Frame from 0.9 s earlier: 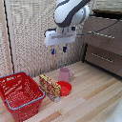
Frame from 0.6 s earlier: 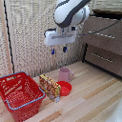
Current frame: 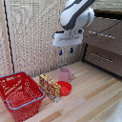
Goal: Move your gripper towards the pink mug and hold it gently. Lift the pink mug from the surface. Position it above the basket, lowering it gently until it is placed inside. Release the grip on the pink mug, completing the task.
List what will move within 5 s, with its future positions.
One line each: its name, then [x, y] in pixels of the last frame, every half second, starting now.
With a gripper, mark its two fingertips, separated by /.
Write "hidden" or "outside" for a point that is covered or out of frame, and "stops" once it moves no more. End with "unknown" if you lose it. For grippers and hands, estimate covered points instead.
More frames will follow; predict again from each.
pink mug: [65, 75] [65, 75] [65, 75] [65, 75] [65, 75] [66, 75] [67, 74] [67, 68] [66, 58] [65, 47] [55, 49]
gripper: [71, 52]/[62, 54] [75, 56]/[66, 58] [75, 63]/[66, 65] [76, 71]/[68, 73] [76, 74]/[68, 76] [73, 74]/[70, 75] [72, 74]/[71, 74] [71, 67]/[70, 68] [69, 57]/[69, 57] [69, 46]/[69, 46] [61, 43]/[61, 43]

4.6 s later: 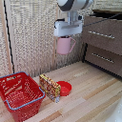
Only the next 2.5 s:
pink mug: [65, 45] [52, 50] [39, 54] [27, 65] [18, 82] [17, 93]
gripper: [69, 45]/[68, 45] [59, 43]/[59, 43] [46, 48]/[45, 48] [32, 60]/[31, 60] [23, 79]/[22, 79] [20, 90]/[19, 91]

